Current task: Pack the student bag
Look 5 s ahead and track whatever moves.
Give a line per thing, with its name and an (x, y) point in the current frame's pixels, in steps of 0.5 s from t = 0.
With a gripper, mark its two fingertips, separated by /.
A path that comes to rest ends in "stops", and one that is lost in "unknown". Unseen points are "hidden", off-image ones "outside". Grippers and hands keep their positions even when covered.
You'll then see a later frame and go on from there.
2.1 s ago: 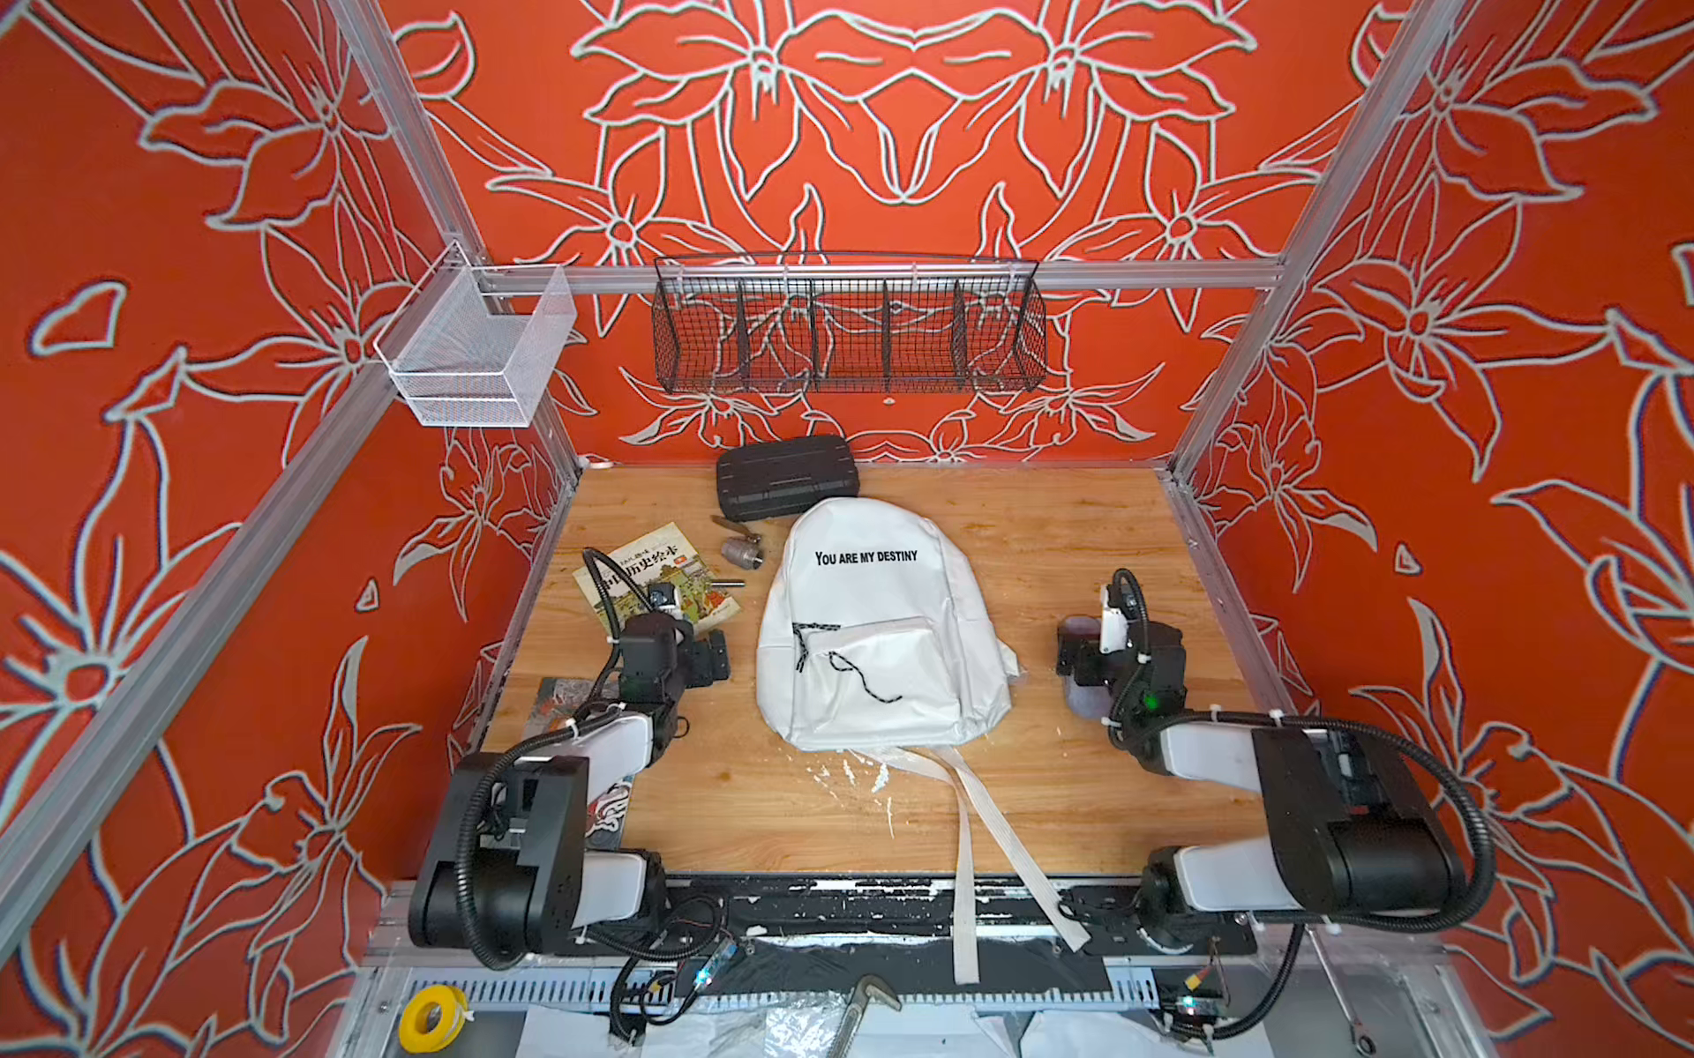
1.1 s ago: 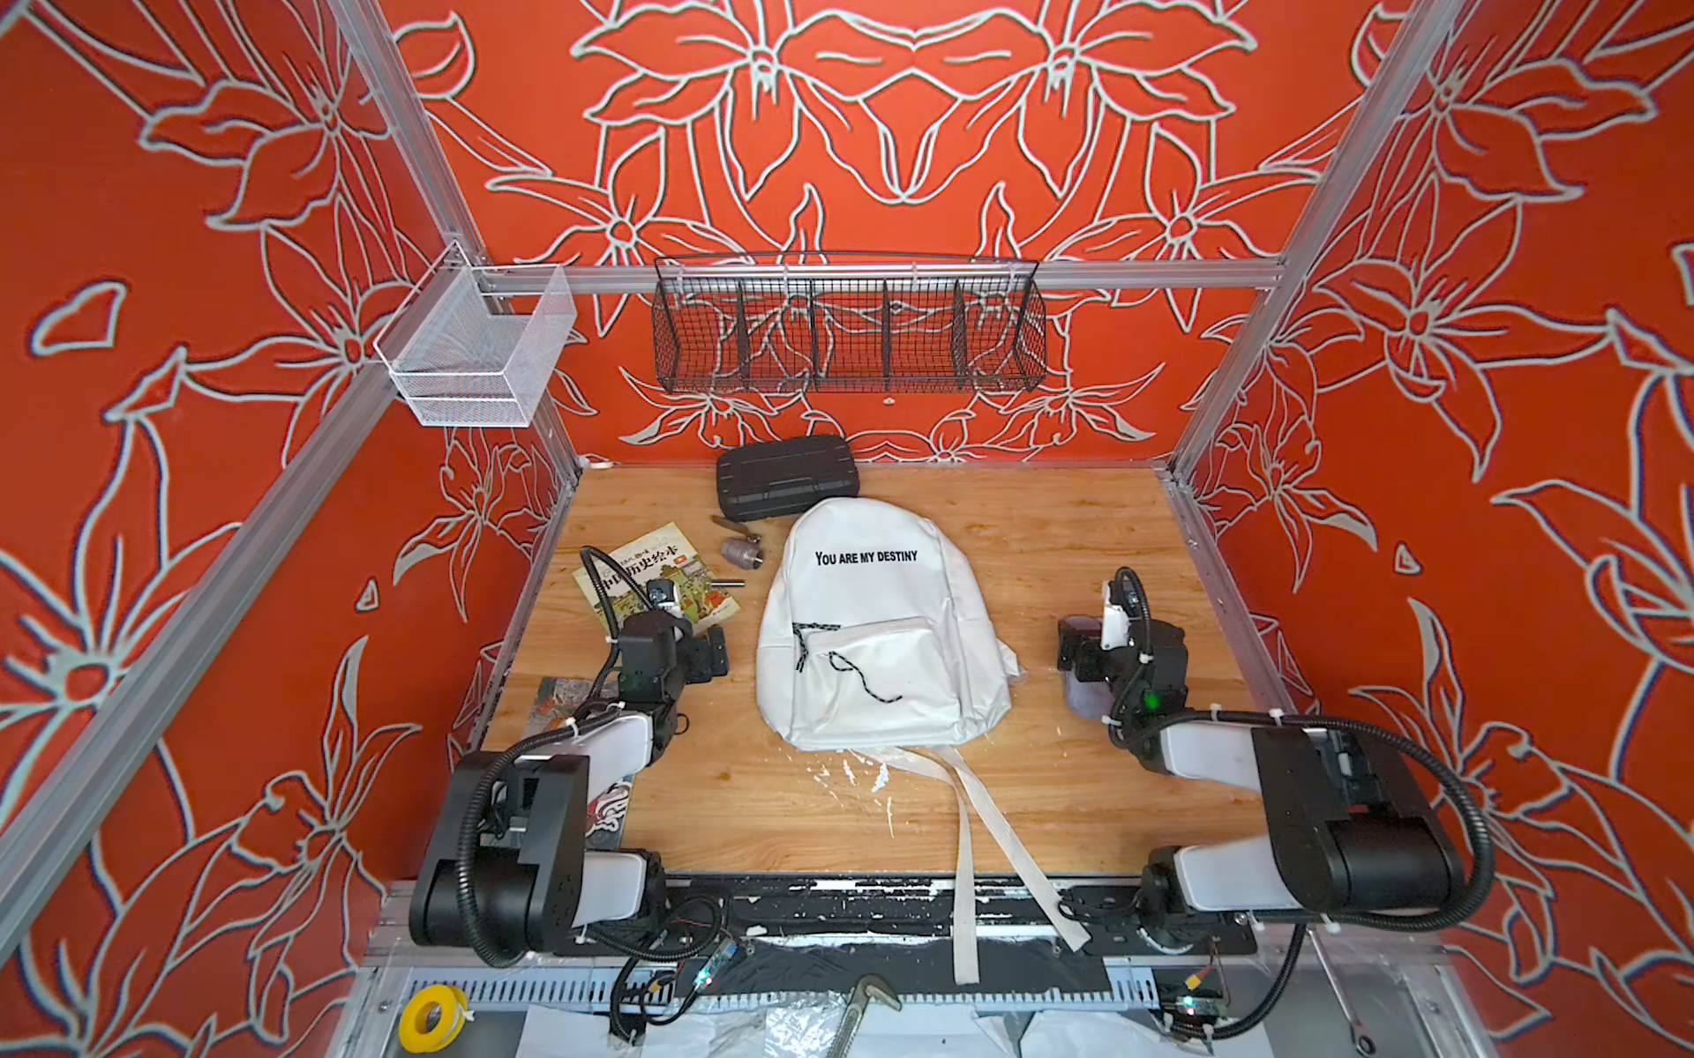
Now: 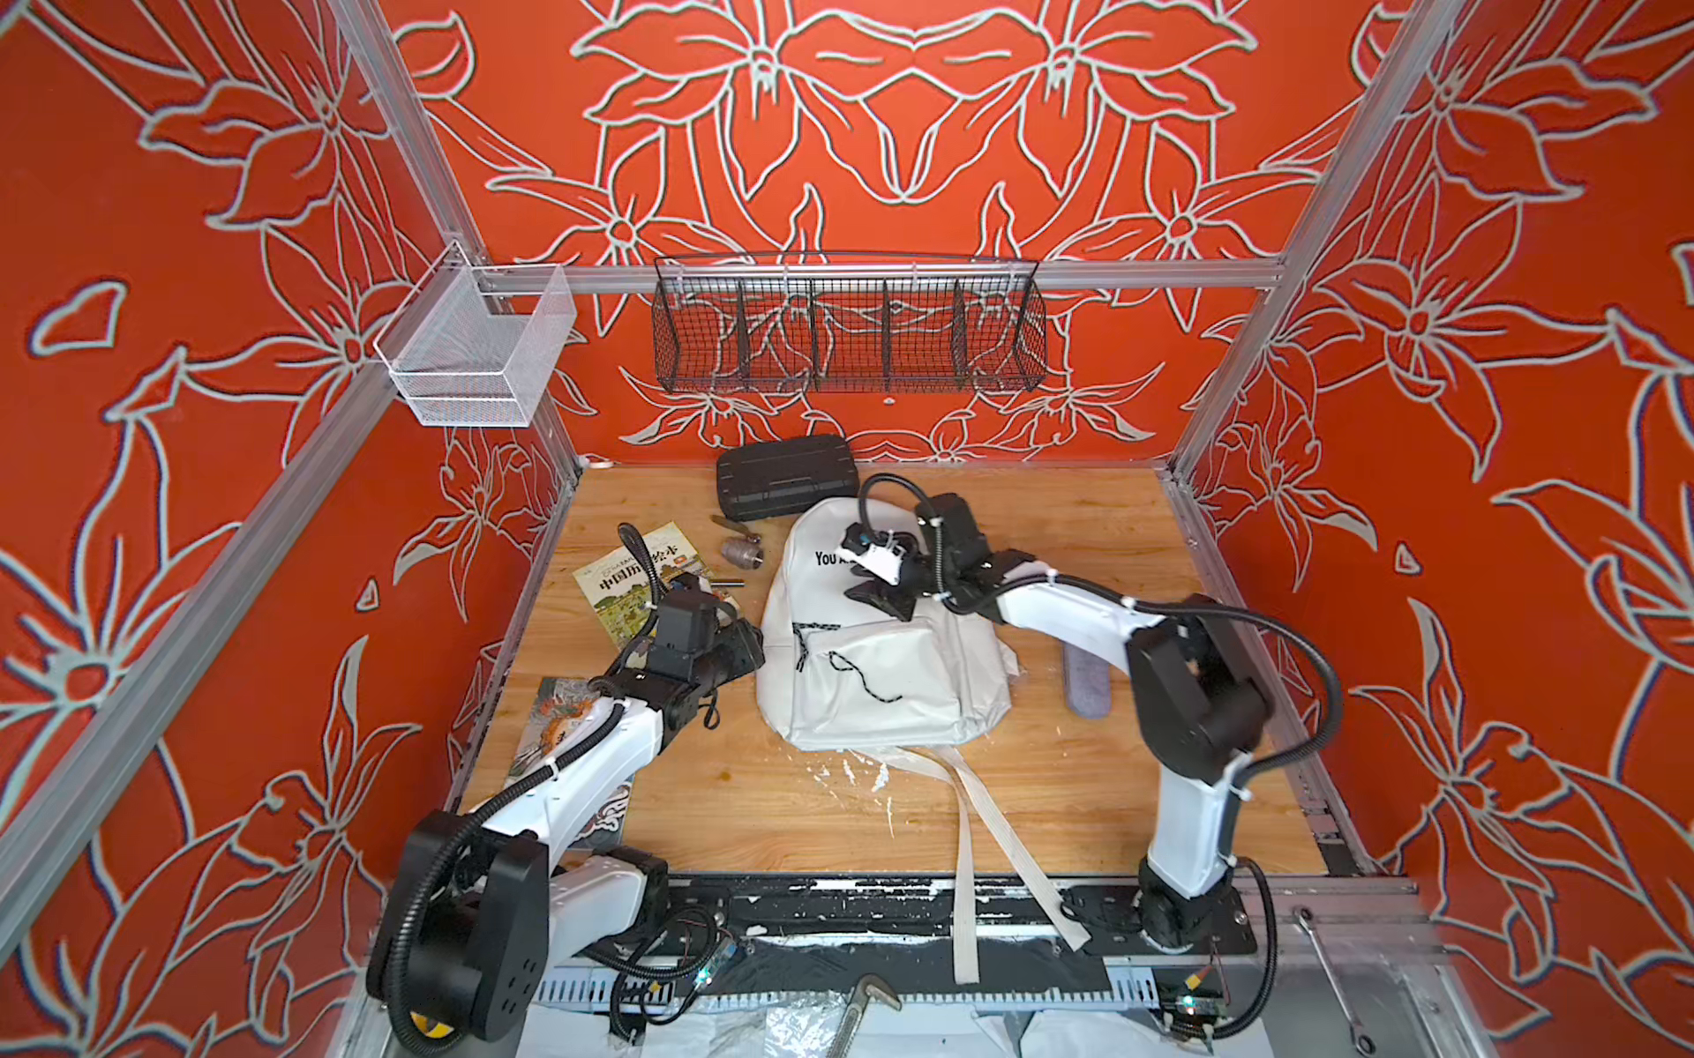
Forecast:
left gripper: (760, 630)/(762, 661) (739, 628)/(745, 649) (746, 616)/(752, 637) (749, 616)/(754, 637) (758, 618)/(762, 635) (773, 630)/(776, 641) (778, 634)/(780, 644) (780, 637)/(783, 645) (783, 640)/(786, 648) (791, 635)/(791, 643) (800, 631)/(800, 639)
right gripper: (852, 569)/(847, 595) (818, 607)/(810, 625) (821, 619)/(810, 630) (816, 626)/(806, 634) (810, 616)/(802, 624) (803, 590)/(795, 598) (806, 597)/(798, 605) (812, 613)/(804, 621) (813, 614)/(805, 622) (802, 579)/(794, 587) (802, 570)/(794, 578)

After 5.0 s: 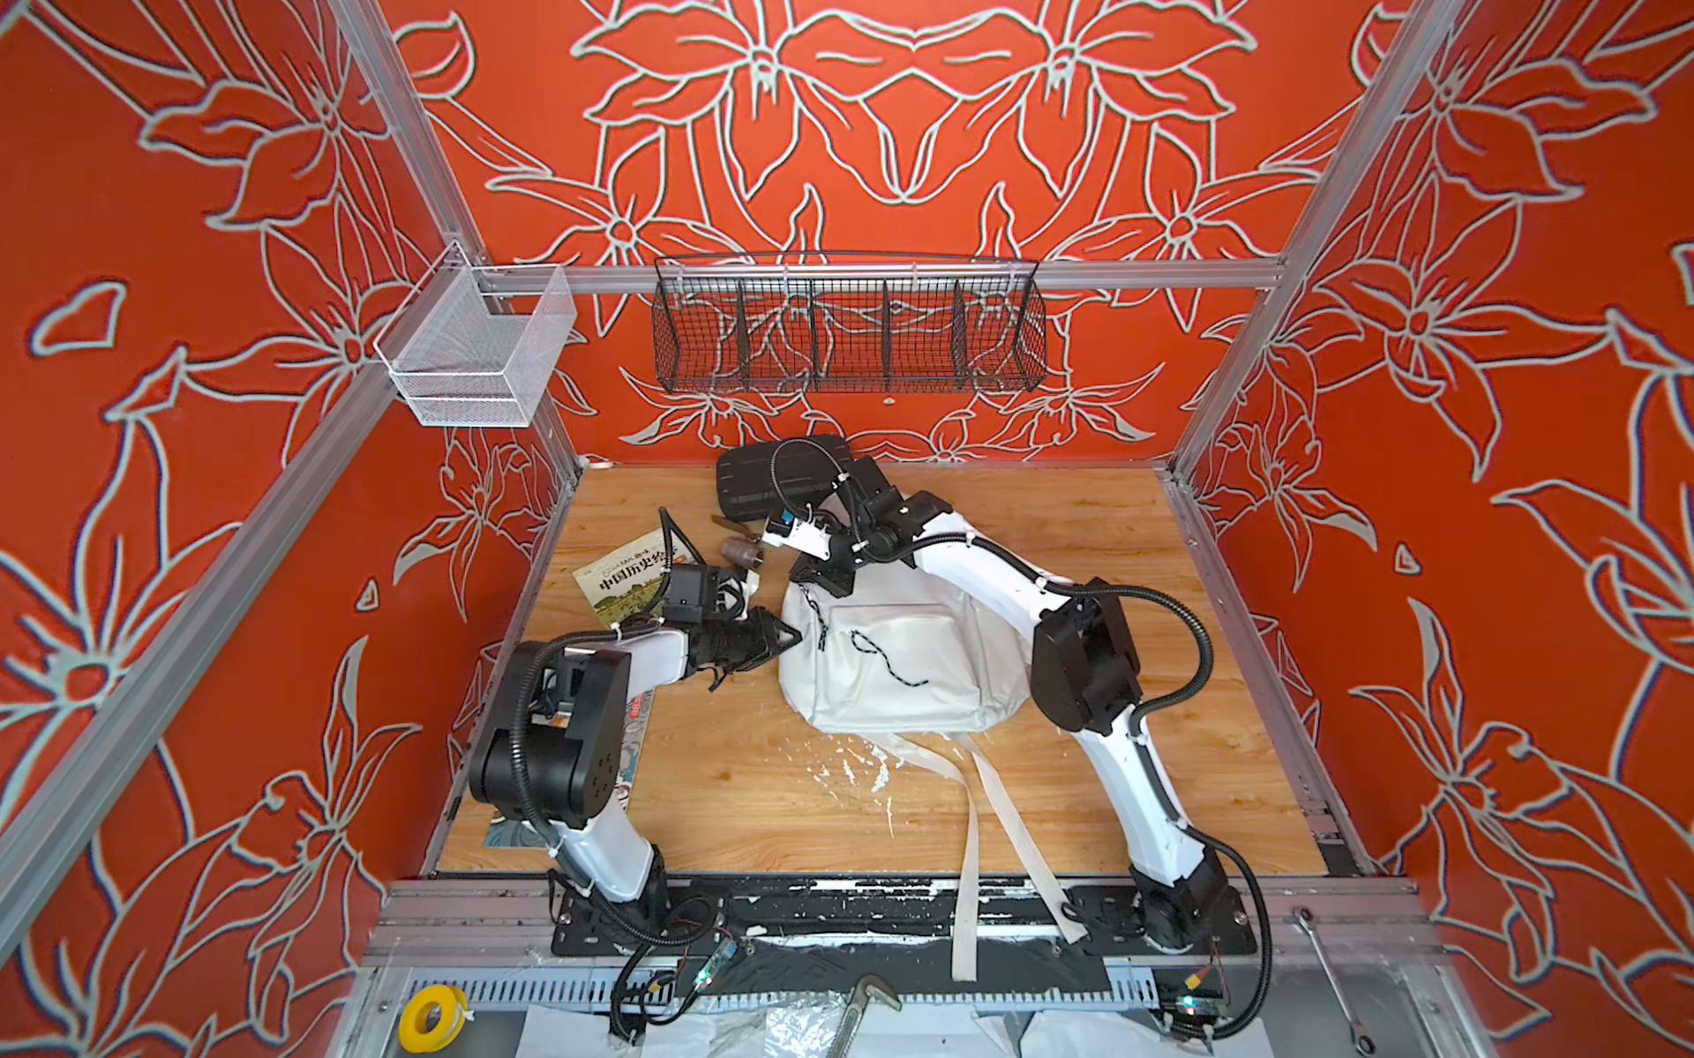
left gripper: (799, 632)/(799, 640) (805, 622)/(805, 630) (804, 623)/(804, 631) (777, 634)/(777, 642) (793, 584)/(788, 604) (825, 510)/(809, 543) (834, 510)/(819, 533) (818, 510)/(805, 531) (802, 510)/(792, 528) (807, 506)/(798, 521) (852, 491)/(843, 506)
right gripper: (802, 571)/(794, 579) (821, 534)/(813, 541) (867, 486)/(859, 492) (913, 467)/(905, 475) (888, 454)/(880, 459) (859, 466)/(851, 472) (874, 463)/(866, 469) (905, 465)/(898, 471) (937, 467)/(931, 472) (950, 467)/(945, 472) (928, 462)/(922, 469)

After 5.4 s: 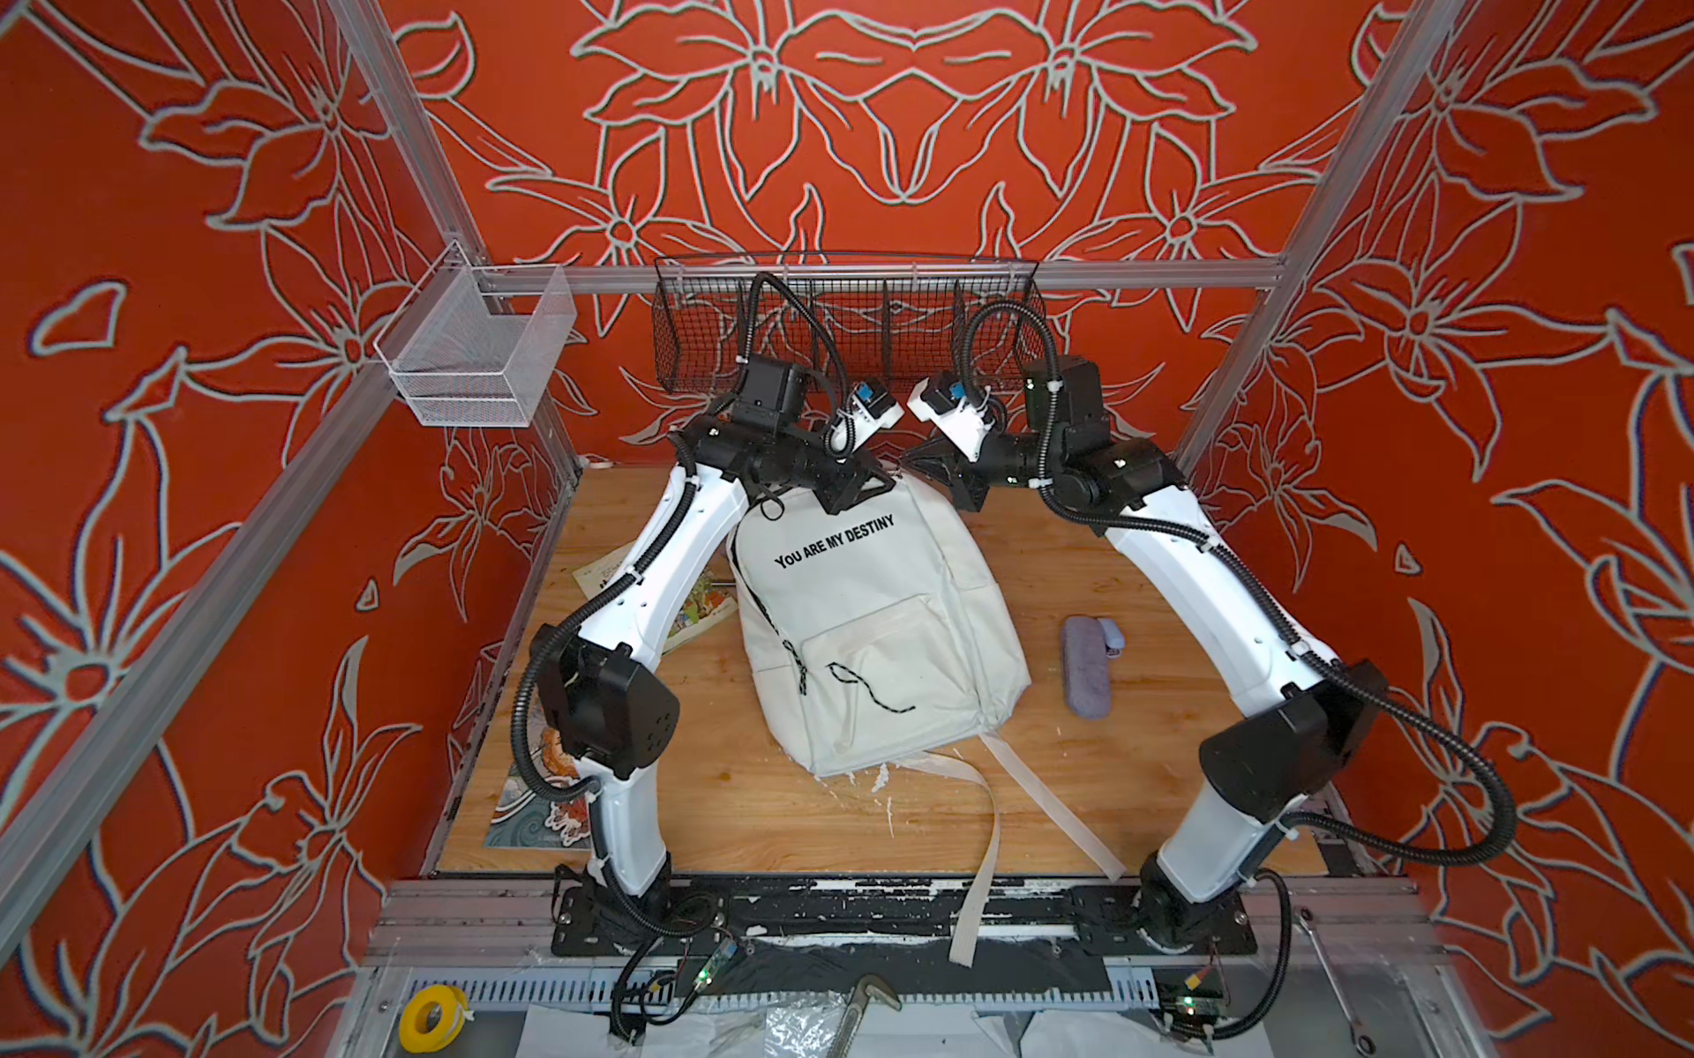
white backpack: (873, 622) (869, 617) (868, 615) (866, 613) (852, 607) (843, 598) (871, 623) (905, 637) stops
left gripper: (892, 479)/(881, 492) (883, 470)/(873, 483) (875, 464)/(864, 480) (863, 463)/(853, 478) (825, 461)/(817, 475) (777, 463)/(769, 478) (779, 508)/(772, 521) (800, 544)/(795, 558) (747, 531)/(753, 552) (642, 531)/(669, 555) (631, 547)/(656, 570)
right gripper: (908, 458)/(903, 466) (917, 455)/(911, 463) (922, 485)/(917, 493) (929, 482)/(924, 490) (927, 493)/(922, 501) (940, 507)/(934, 515) (939, 503)/(934, 511) (936, 506)/(938, 521) (886, 545)/(897, 567) (790, 617)/(803, 637) (777, 636)/(782, 646)

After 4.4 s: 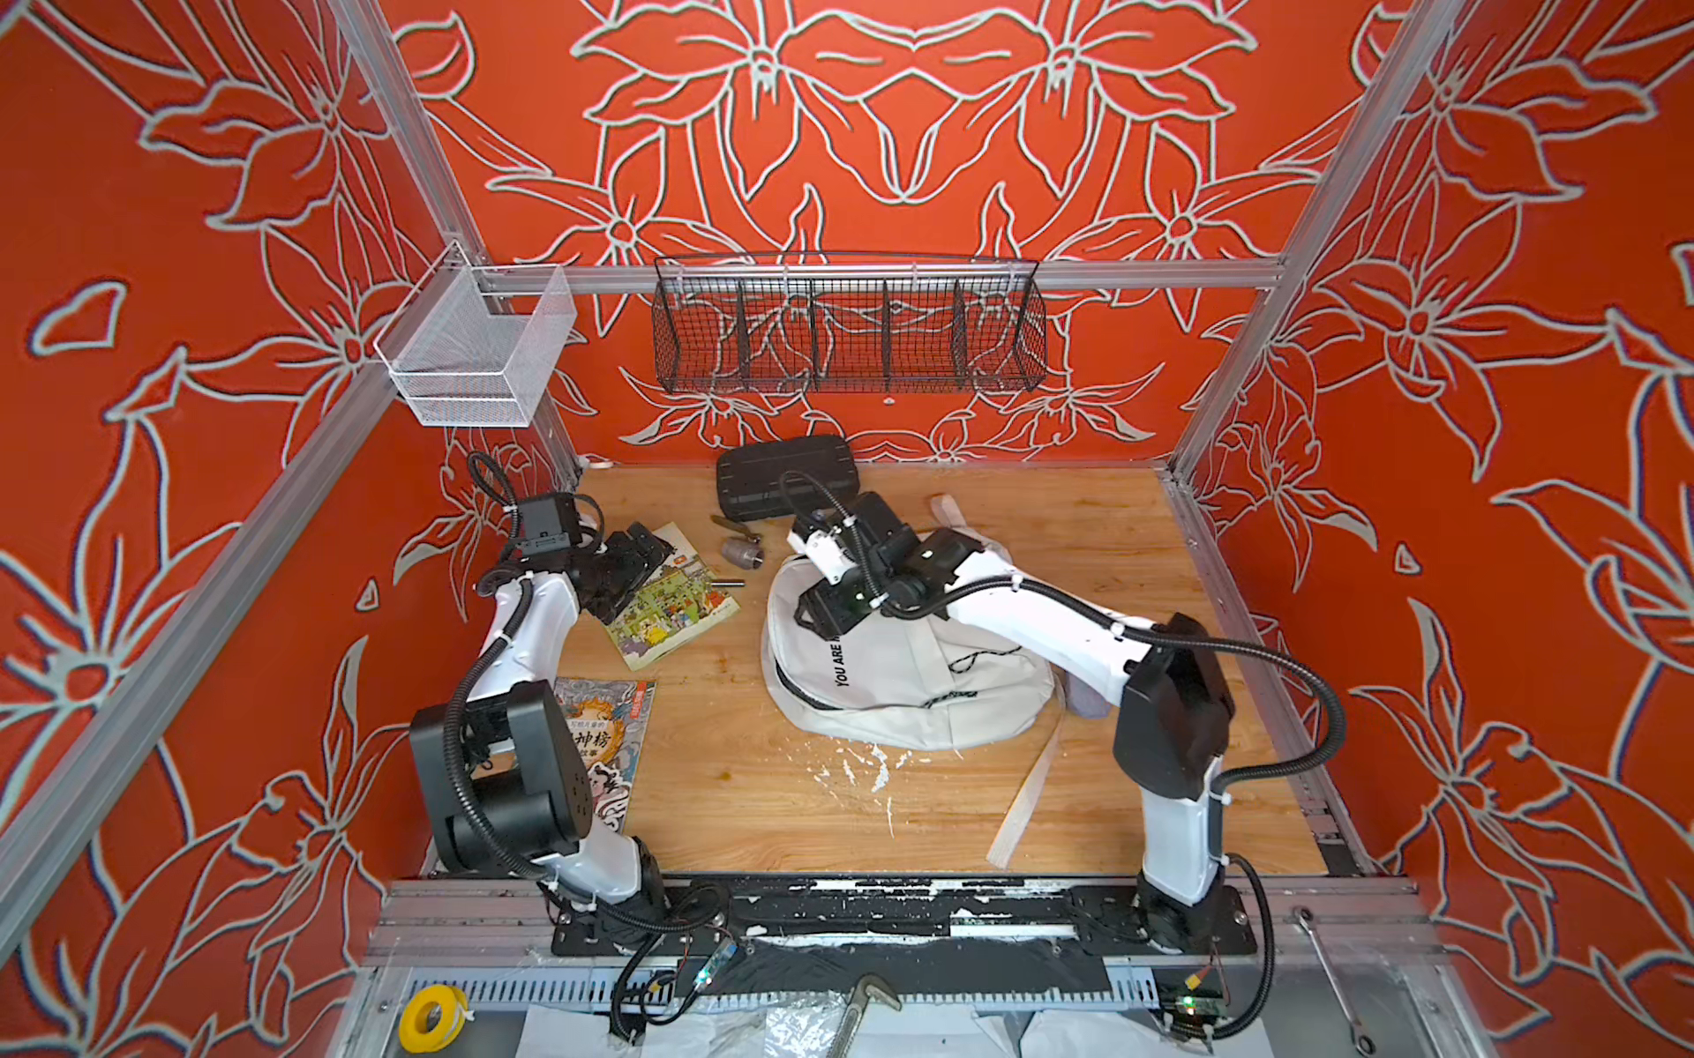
yellow-green picture book: (656, 592) (656, 592) (656, 592) (656, 592) (656, 592) (668, 585) (685, 575) (686, 574) (667, 562) (647, 532) (732, 520)
left gripper: (646, 526)/(672, 550) (633, 545)/(659, 569) (626, 551)/(648, 575) (620, 558)/(638, 582) (620, 566)/(635, 589) (634, 564)/(654, 585) (648, 558)/(669, 577) (666, 580)/(675, 589) (657, 575)/(663, 583) (656, 549)/(661, 557) (727, 547)/(732, 555)
right gripper: (797, 608)/(813, 632) (773, 640)/(778, 651) (789, 625)/(794, 635) (805, 610)/(810, 618) (813, 599)/(818, 607) (813, 595)/(818, 603) (815, 590)/(820, 598) (808, 597)/(813, 605) (820, 588)/(826, 596) (839, 576)/(844, 584) (854, 570)/(860, 578)

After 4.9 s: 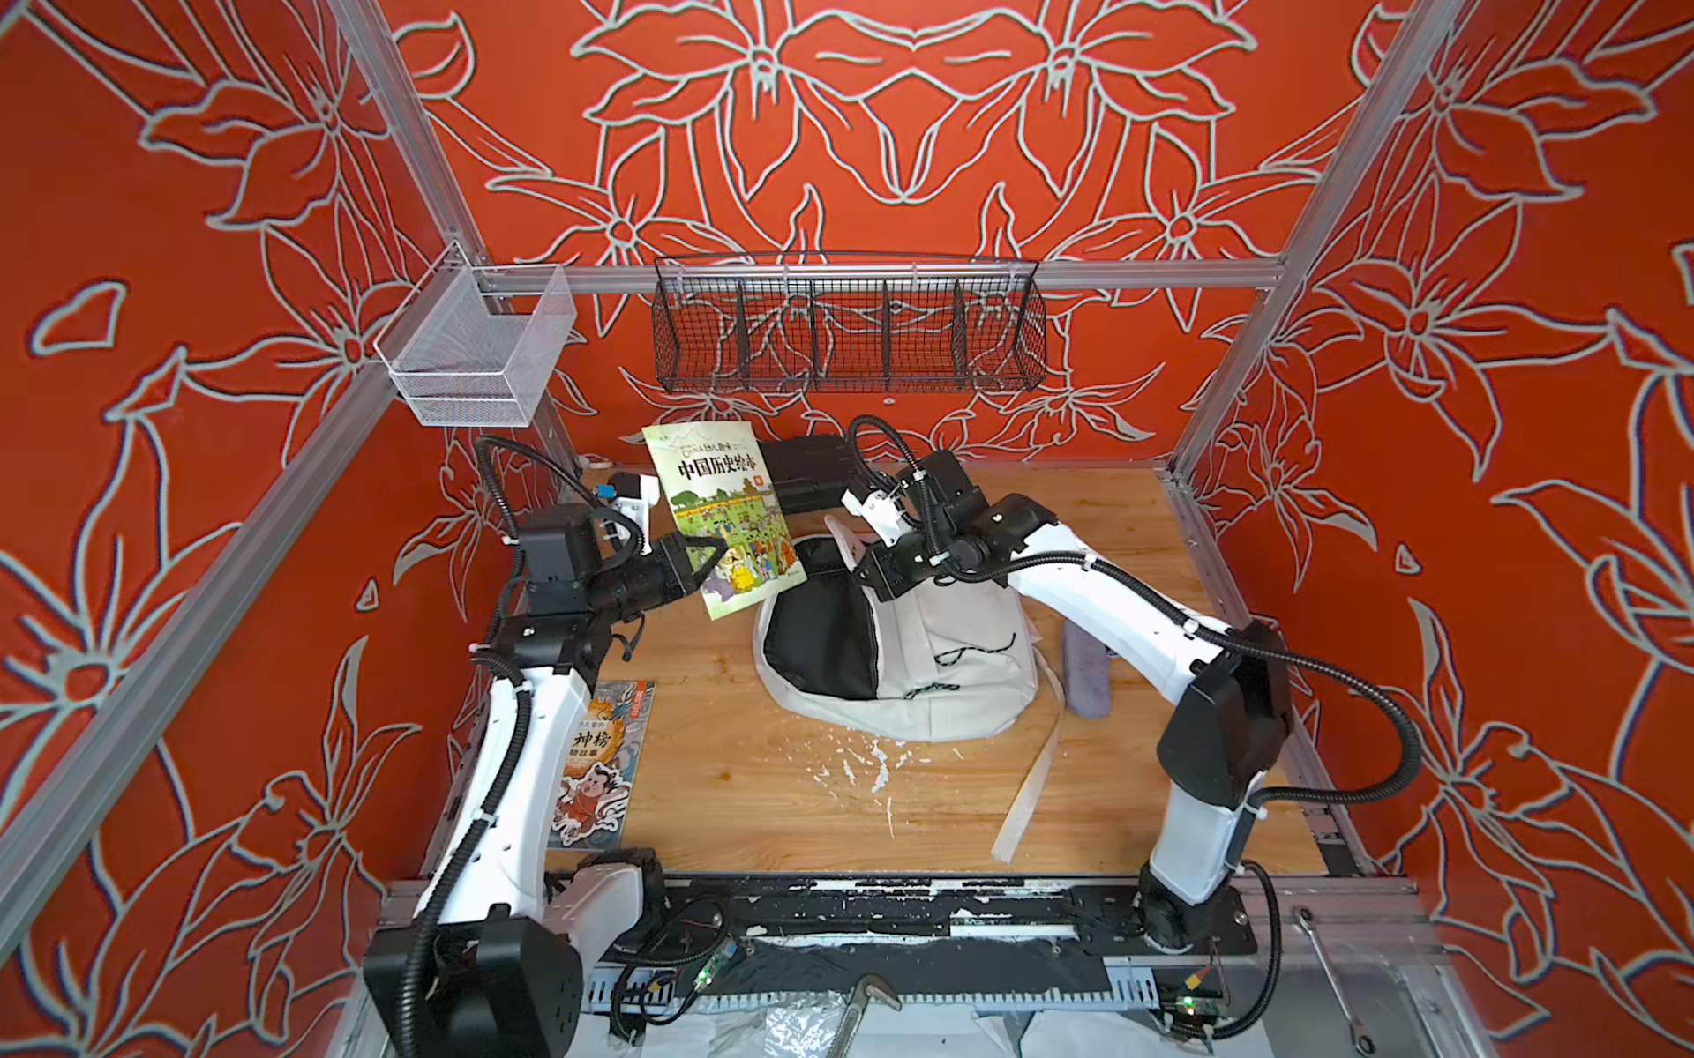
yellow-green picture book: (725, 516) (778, 547) (797, 585) (798, 614) (792, 621) (791, 622) (791, 622) (799, 625) (805, 627) (819, 628) (854, 630)
left gripper: (720, 542)/(725, 550) (774, 576)/(778, 584) (799, 602)/(802, 611) (818, 615)/(821, 648) (779, 567)/(781, 610) (757, 555)/(760, 596) (749, 555)/(754, 592) (755, 569)/(762, 597) (764, 583)/(771, 602) (783, 595)/(788, 608) (799, 606)/(805, 618)
right gripper: (855, 571)/(860, 579) (851, 559)/(856, 567) (855, 548)/(861, 556) (862, 544)/(867, 552) (863, 551)/(868, 559) (865, 553)/(870, 561) (865, 553)/(871, 561) (865, 551)/(871, 559) (865, 550)/(871, 558) (863, 545)/(869, 553) (862, 537)/(867, 545)

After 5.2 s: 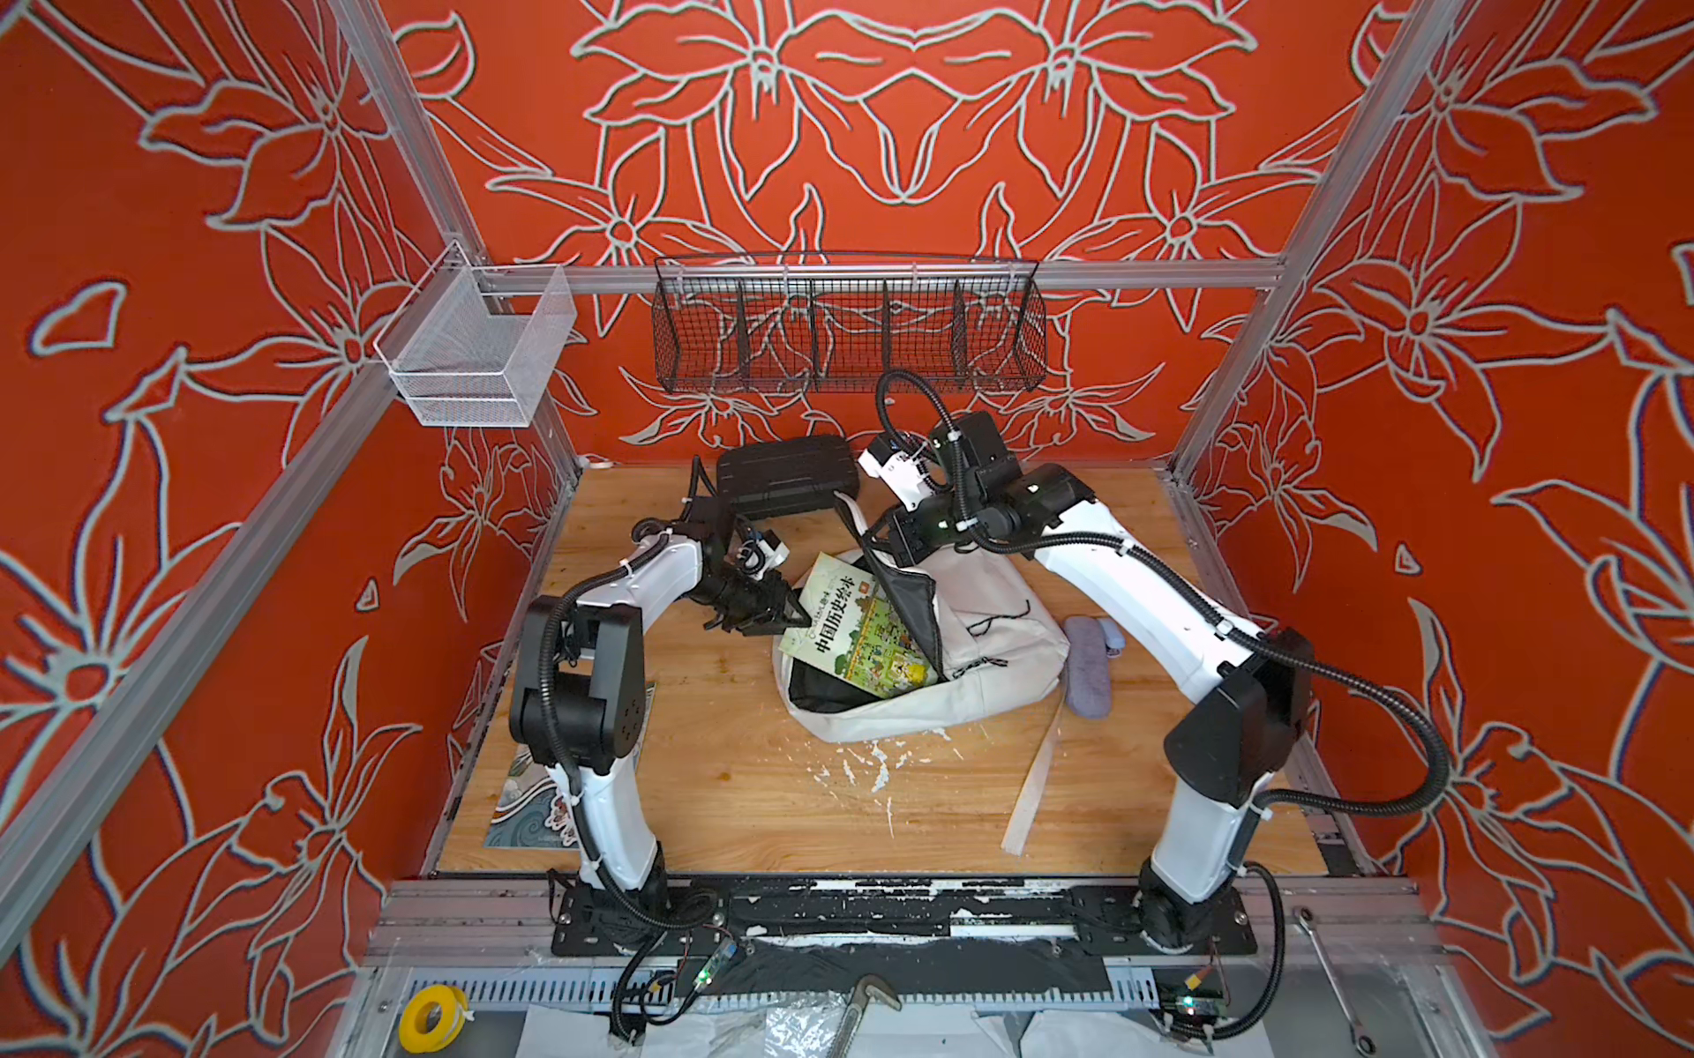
left gripper: (805, 614)/(810, 624) (820, 616)/(823, 624) (826, 616)/(829, 625) (815, 630)/(821, 640) (813, 618)/(818, 629) (813, 608)/(818, 619) (813, 608)/(818, 619) (839, 598)/(842, 606) (791, 571)/(791, 592) (672, 614)/(688, 637) (635, 669)/(625, 704)

